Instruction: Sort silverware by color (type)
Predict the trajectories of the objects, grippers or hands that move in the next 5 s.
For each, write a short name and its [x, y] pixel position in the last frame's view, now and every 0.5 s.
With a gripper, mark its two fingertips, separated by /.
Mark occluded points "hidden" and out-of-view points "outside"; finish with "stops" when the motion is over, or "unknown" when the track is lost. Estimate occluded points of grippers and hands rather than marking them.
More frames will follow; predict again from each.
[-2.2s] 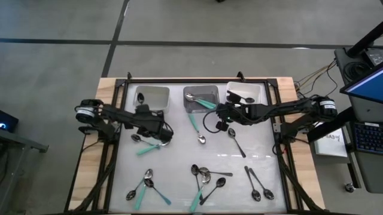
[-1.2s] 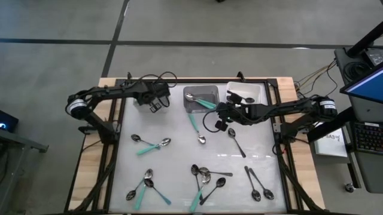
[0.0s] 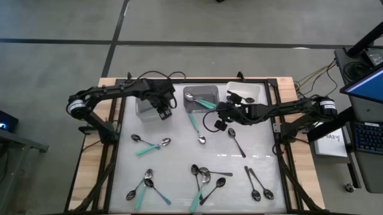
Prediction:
silver spoon with mint handle: [154, 147] [154, 147] [154, 147] [153, 146] [151, 146] [151, 145] [150, 145] [154, 149] [168, 138] [167, 100] [167, 90]
robot's left gripper: [164, 107]/[165, 109] [165, 139]/[165, 141] [154, 154]/[155, 156] [145, 151]/[146, 153] [151, 147]/[151, 149] [147, 145]/[148, 147] [146, 146]/[147, 148] [150, 151]/[150, 152] [165, 133]/[166, 134] [167, 93]/[168, 94] [167, 88]/[168, 88]

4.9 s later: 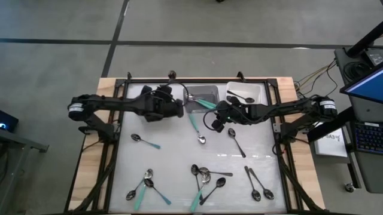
silver spoon with mint handle: [165, 90] [179, 91] [184, 96] [188, 100] [192, 105] [195, 105] [196, 104] [196, 100] stops
robot's left gripper: [165, 88]/[167, 89] [178, 88]/[179, 89] [180, 100]/[181, 101] [199, 108]/[200, 109] [193, 105]/[194, 106] [197, 107]/[198, 108] [197, 105]/[198, 106] [198, 102]/[199, 103] stops
robot's right gripper: [215, 113]/[216, 110] [211, 112]/[213, 109] [210, 117]/[211, 114] [211, 103]/[213, 100] [209, 108]/[209, 106] [205, 114]/[205, 111] [204, 113]/[204, 108] [202, 113]/[202, 107] [201, 111]/[201, 106] [200, 109]/[200, 104] [193, 109]/[194, 104]

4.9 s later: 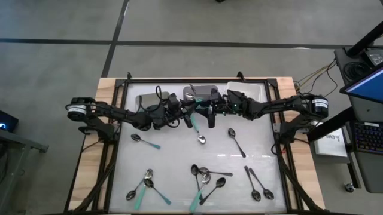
silver spoon with mint handle: [195, 100] [195, 100] [200, 95] [205, 96] [202, 101] stops
robot's left gripper: [198, 101]/[199, 102] [198, 102]/[199, 103] [193, 99]/[197, 103] [194, 102]/[197, 105] [194, 103]/[197, 107] [190, 125]/[191, 130] [197, 126]/[196, 131] [198, 128]/[197, 131] [198, 129]/[196, 132] [195, 131]/[194, 133] [197, 132]/[196, 133]
robot's right gripper: [194, 109]/[195, 104] [193, 108]/[193, 106] [199, 101]/[200, 99] [207, 103]/[207, 101] [206, 104]/[209, 98] [210, 113]/[212, 108] [214, 118]/[216, 112] [217, 117]/[219, 112] [218, 117]/[219, 112] [218, 117]/[220, 113] [222, 117]/[224, 113]

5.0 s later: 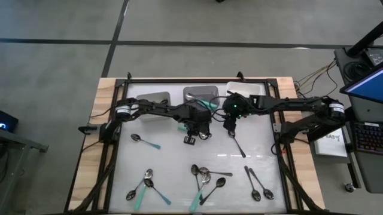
silver spoon with mint handle: [194, 132] [200, 110] [200, 93] stops
black spoon: [236, 142] [236, 142] [236, 142] [236, 142] [236, 142] [236, 142] [236, 142] [236, 139] [233, 130] [231, 122] [231, 115]
robot's left gripper: [197, 132]/[196, 133] [202, 112]/[202, 113] [204, 95]/[204, 96] [204, 93]/[204, 94] [201, 91]/[202, 94] [203, 114]/[203, 115] [182, 124]/[183, 126] [174, 123]/[175, 125] [173, 118]/[174, 119] [169, 112]/[170, 113] [158, 102]/[160, 103]
robot's right gripper: [222, 117]/[224, 113] [229, 112]/[231, 108] [231, 115]/[233, 111] [231, 115]/[233, 111] [236, 119]/[238, 115] [237, 133]/[240, 130] [238, 144]/[241, 141] [236, 146]/[239, 143] [237, 144]/[237, 144] [231, 133]/[231, 133] [230, 110]/[230, 110]

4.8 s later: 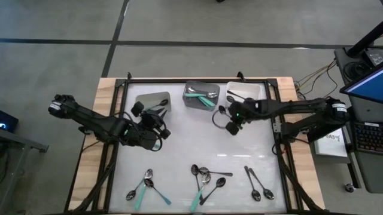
black spoon: [230, 117] [234, 112] [238, 106] [242, 101] [243, 101] [243, 101] [243, 102] [243, 102] [243, 102] [243, 102] hidden
robot's left gripper: [165, 108]/[166, 109] [146, 91]/[148, 92] [140, 87]/[142, 88] [142, 89]/[144, 89] [149, 94]/[150, 95] [150, 95]/[151, 96] [153, 98]/[154, 99] stops
robot's right gripper: [230, 119]/[230, 119] [231, 98]/[231, 98] [241, 98]/[241, 98] [247, 104]/[249, 101] [251, 137]/[252, 135] [252, 161]/[255, 159] [256, 179]/[259, 176] [257, 182]/[259, 180] [259, 164]/[259, 164] [243, 118]/[243, 118] [242, 91]/[243, 91]

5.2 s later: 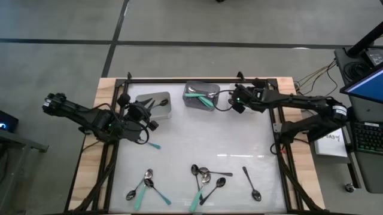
silver spoon with mint handle: [200, 192] [200, 192] [200, 192] [200, 192] [200, 192] [200, 192] [200, 192] [200, 192] [199, 190] [197, 187] [195, 166]
robot's left gripper: [153, 98]/[154, 100] [155, 101]/[157, 103] [170, 133]/[170, 135] [169, 138]/[169, 139] [165, 146]/[165, 148] stops
robot's right gripper: [243, 92]/[243, 91] [234, 104]/[237, 101] [224, 139]/[224, 136] [214, 172]/[213, 169] [205, 183]/[204, 181] [202, 188]/[201, 186] [201, 189]/[200, 186] [204, 192]/[201, 187] [206, 188]/[204, 185] [203, 183]/[203, 183] [200, 161]/[200, 160]

